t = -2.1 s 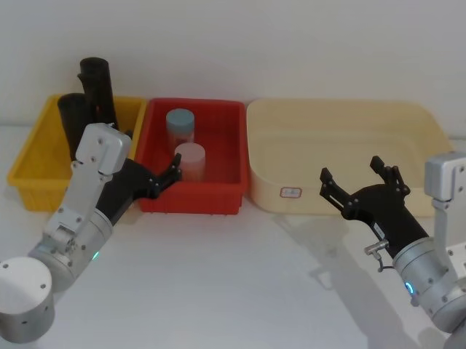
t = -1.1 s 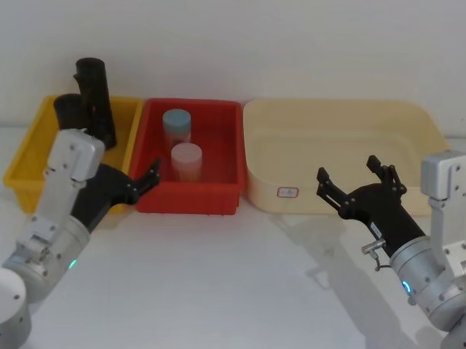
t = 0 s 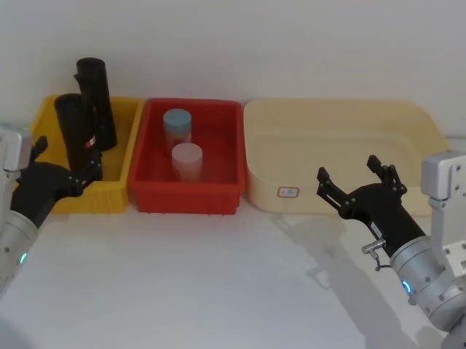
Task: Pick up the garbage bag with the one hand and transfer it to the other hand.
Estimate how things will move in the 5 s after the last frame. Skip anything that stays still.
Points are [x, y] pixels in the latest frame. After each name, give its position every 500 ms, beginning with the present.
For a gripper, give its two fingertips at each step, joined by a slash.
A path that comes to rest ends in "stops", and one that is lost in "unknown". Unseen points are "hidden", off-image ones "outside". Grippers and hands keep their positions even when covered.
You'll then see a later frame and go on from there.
black garbage bag roll: [81, 137] [81, 137] [81, 137] [81, 137] [82, 136] [89, 131] [110, 121] [151, 113] [196, 111] [227, 116] [232, 120]
robot's left gripper: [71, 131]/[121, 148] [67, 120]/[117, 135] [71, 110]/[119, 125] [78, 105]/[124, 120] [86, 101]/[120, 112] [95, 96]/[118, 104] [121, 85]/[140, 94] [171, 73]/[188, 85] [221, 71]/[236, 84] [250, 80]/[263, 94] [258, 85]/[270, 99]
robot's right gripper: [333, 179]/[381, 167] [333, 179]/[381, 167] [333, 179]/[381, 167] [333, 179]/[381, 167] [333, 179]/[381, 167] [333, 179]/[381, 167] [333, 179]/[381, 167] [333, 179]/[381, 167] [333, 179]/[381, 167] [327, 180]/[373, 166] [315, 184]/[359, 167]

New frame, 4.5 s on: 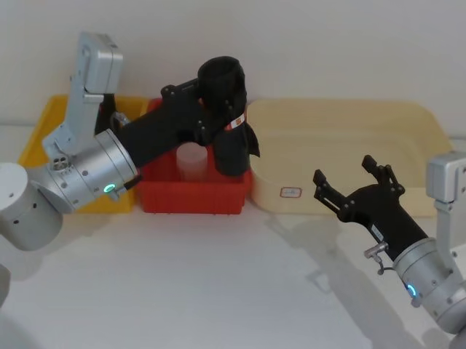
black garbage bag roll: [227, 116] [232, 120] [233, 122] [232, 122] [232, 122] [232, 122] [233, 122] [234, 122] [237, 122] stops
robot's left gripper: [250, 80]/[263, 94] [258, 85]/[270, 99] stops
robot's right gripper: [327, 180]/[373, 166] [315, 184]/[359, 167] [296, 191]/[336, 166] [281, 180]/[317, 151] [262, 178]/[296, 147] [244, 184]/[276, 151] [237, 181]/[269, 148] [228, 180]/[260, 148] [226, 173]/[259, 142] [232, 163]/[258, 140] [235, 164]/[253, 147]

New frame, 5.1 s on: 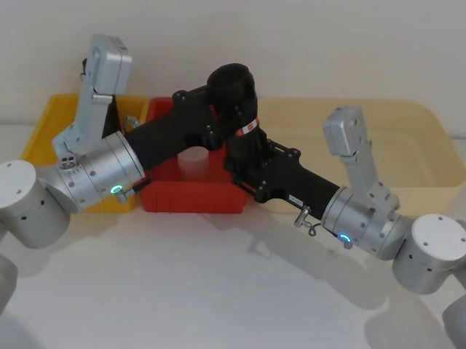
black garbage bag roll: [240, 121] [249, 109] [275, 90] hidden [417, 153] stops
robot's left gripper: [260, 87]/[273, 101] [255, 80]/[280, 107] [251, 76]/[283, 112] [251, 76]/[283, 112] [251, 76]/[283, 112] [251, 76]/[283, 112] [251, 76]/[283, 112] [221, 74]/[257, 108] [168, 72]/[209, 101] [108, 67]/[156, 93] [85, 65]/[137, 90]
robot's right gripper: [235, 164]/[253, 147] [242, 155]/[261, 140] [269, 138]/[290, 125] [311, 127]/[333, 117] [334, 130]/[356, 123] [329, 134]/[350, 126] [283, 147]/[317, 128] [244, 158]/[277, 131] [224, 159]/[257, 131] [220, 157]/[251, 132] [221, 165]/[251, 141]

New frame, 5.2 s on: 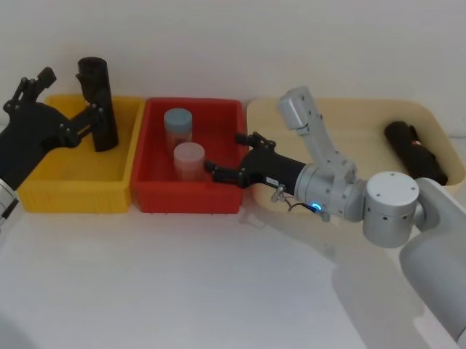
toothpick jar with pink lid: [190, 162] [190, 162] [190, 162] [190, 162] [190, 162] [190, 162] [190, 162] [205, 135] [223, 101] [241, 92] [261, 121]
robot's right gripper: [218, 167]/[247, 142] [205, 168]/[233, 141] [196, 163]/[223, 136] [190, 167]/[214, 139] [184, 171]/[208, 142] [182, 169]/[206, 141] [186, 164]/[201, 145] [189, 156]/[205, 137] [205, 101]/[224, 84] [259, 61]/[282, 47] [296, 97]/[320, 85]

